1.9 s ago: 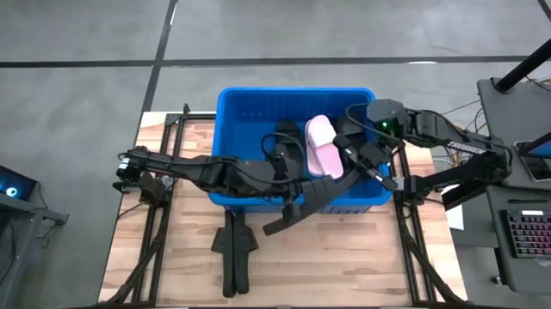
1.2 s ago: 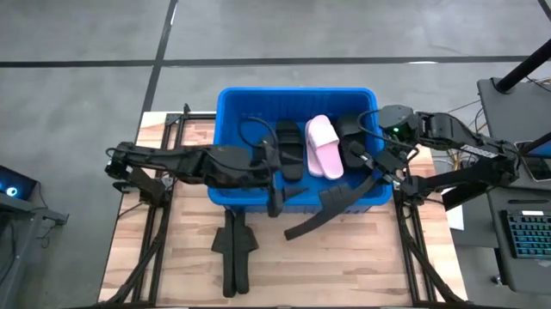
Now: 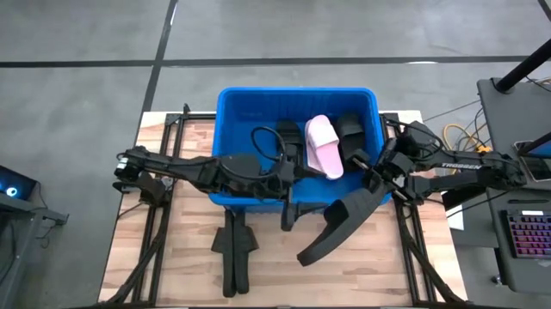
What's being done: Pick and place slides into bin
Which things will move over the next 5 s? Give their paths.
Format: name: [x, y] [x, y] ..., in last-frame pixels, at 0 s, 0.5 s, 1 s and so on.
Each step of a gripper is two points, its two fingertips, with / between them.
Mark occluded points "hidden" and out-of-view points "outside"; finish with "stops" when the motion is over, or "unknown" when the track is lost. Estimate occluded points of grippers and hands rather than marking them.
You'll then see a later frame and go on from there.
black slide with smooth strap: [343, 221] [334, 219] [329, 218] [329, 217] [327, 208] [317, 194] [303, 160] [297, 139] [292, 142] [290, 146] [290, 147]
robot's left gripper: [325, 176]/[326, 203] [332, 182]/[332, 210] [331, 184]/[331, 211] [333, 182]/[333, 198] [333, 184]/[333, 185] [318, 161]/[318, 162] [299, 134]/[299, 134] [291, 114]/[291, 114] [288, 119]/[288, 119] [291, 123]/[291, 123] [293, 123]/[293, 123]
robot's right gripper: [369, 204]/[367, 203] [361, 204]/[359, 203] [356, 201]/[354, 200] [356, 201]/[354, 199] [355, 198]/[351, 195] [356, 188]/[343, 181] [370, 170]/[357, 161] [385, 165]/[372, 154] [378, 157]/[367, 147] [375, 156]/[364, 145] [374, 155]/[363, 144]

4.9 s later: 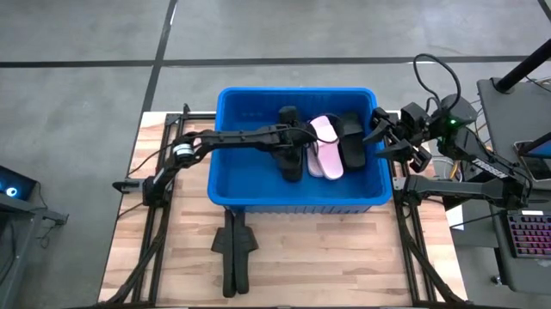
robot's left gripper: [293, 123]/[293, 123] [296, 126]/[296, 126] [299, 124]/[299, 135] [299, 119]/[300, 138] [295, 122]/[295, 142] [297, 120]/[301, 142] [288, 130]/[298, 148] [260, 189]/[262, 209] [209, 217]/[211, 243] [200, 226]/[207, 251] [203, 245]/[210, 268]
robot's right gripper: [374, 155]/[363, 144] [373, 153]/[363, 142] [372, 151]/[362, 140] [372, 151]/[362, 140] [370, 152]/[361, 141] [370, 152]/[361, 141] [370, 152]/[361, 141] [362, 151]/[354, 140] [348, 127]/[341, 117] [340, 143]/[333, 131] [323, 147]/[317, 136]

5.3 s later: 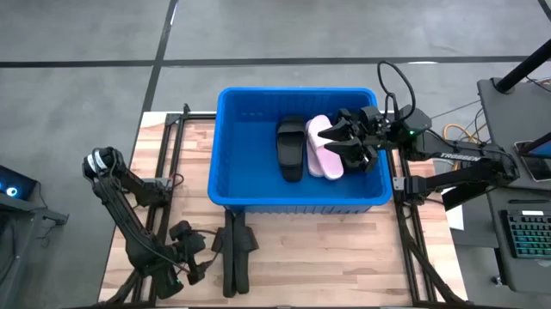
black slide with ribbed strap: [226, 251] [226, 251] [224, 251] [222, 251] [216, 253] [208, 255] [196, 259] [178, 269] [198, 245] [216, 221] [226, 207]
robot's left gripper: [204, 241]/[211, 263] [208, 235]/[215, 255] [212, 232]/[219, 251] [214, 238]/[218, 246] [211, 248]/[211, 248] [204, 246]/[204, 247] [199, 248]/[199, 248] [180, 255]/[180, 255] [196, 247]/[196, 247] [215, 202]/[215, 202] [224, 191]/[224, 191]
robot's right gripper: [324, 146]/[318, 136] [324, 146]/[318, 136] [324, 146]/[318, 136] [324, 146]/[318, 136] [324, 146]/[318, 136] [324, 148]/[318, 138] [323, 151]/[317, 141] [323, 153]/[317, 143] [323, 153]/[317, 143] [321, 155]/[315, 144] [300, 199]/[292, 182]

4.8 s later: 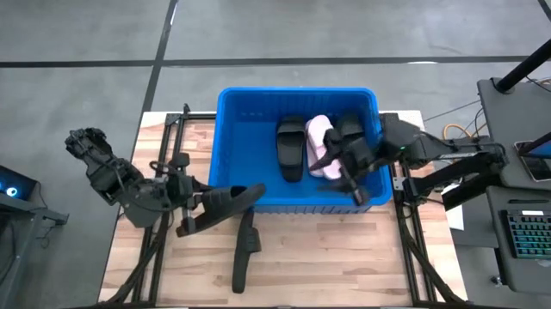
black slide with ribbed strap: [226, 207] [227, 207] [229, 207] [243, 194] [256, 182] [267, 167] [258, 177] [265, 199] [276, 206] [282, 205] [279, 200]
robot's left gripper: [221, 192]/[221, 192] [224, 192]/[224, 192] [226, 191]/[226, 191] [227, 189]/[227, 190] [222, 171]/[225, 188] [206, 145]/[216, 168] [195, 131]/[207, 152] [202, 136]/[210, 159] [241, 143]/[246, 171] [263, 166]/[263, 193] [278, 168]/[281, 194]
robot's right gripper: [317, 187]/[309, 172] [282, 195]/[275, 179] [267, 201]/[259, 186] [262, 196]/[259, 190] [270, 194]/[269, 192] [291, 170]/[290, 168] [291, 155]/[289, 153] [307, 175]/[305, 173] [319, 176]/[317, 175] [321, 173]/[319, 172] [326, 175]/[323, 173]

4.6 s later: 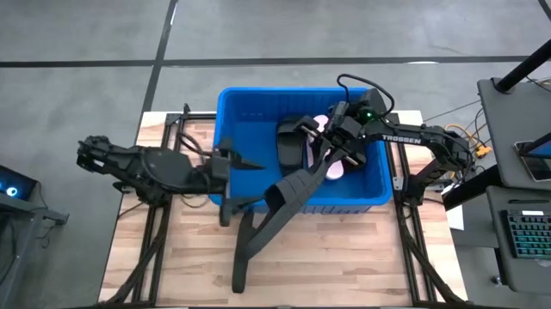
black slide with ribbed strap: [283, 205] [278, 199] [272, 193] [266, 187] [258, 165] [252, 149] [249, 142] [251, 143] [253, 145] [254, 145] [261, 146]
robot's left gripper: [265, 167]/[266, 195] [280, 166]/[283, 191] [284, 176]/[284, 178] [266, 163]/[266, 163] [249, 136]/[249, 136] [239, 122]/[239, 122] [236, 118]/[236, 118] [238, 119]/[238, 119] [248, 125]/[248, 125] [247, 123]/[247, 123] [252, 130]/[254, 135]
robot's right gripper: [322, 173]/[320, 172] [326, 175]/[324, 174] [328, 176]/[326, 175] [324, 154]/[314, 149] [307, 122]/[301, 115] [288, 103]/[285, 101] [293, 97]/[292, 95] [280, 111]/[281, 109] [270, 113]/[272, 112] [271, 107]/[272, 107] [272, 115]/[273, 114]

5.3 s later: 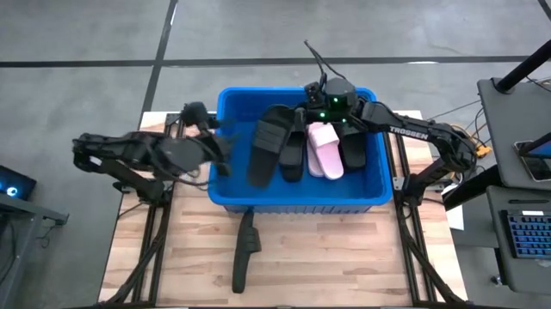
black slide with ribbed strap: [270, 145] [270, 151] [266, 153] [265, 154] [266, 154] [259, 151] [256, 147] [259, 145] [261, 147] stops
robot's left gripper: [237, 121]/[242, 133] [243, 140]/[245, 155] [257, 146]/[258, 159] [265, 136]/[264, 146] [265, 137]/[265, 138] [261, 132]/[261, 132] [252, 130]/[252, 130] [258, 130]/[258, 130] [255, 126]/[255, 126] [259, 130]/[259, 130] [264, 129]/[265, 134]
robot's right gripper: [279, 111]/[280, 111] [279, 114]/[279, 114] [274, 115]/[274, 115] [272, 117]/[272, 117] [272, 119]/[271, 120] [274, 115]/[274, 115] [285, 100]/[284, 99] [319, 89]/[316, 85] [324, 106]/[320, 101] stops

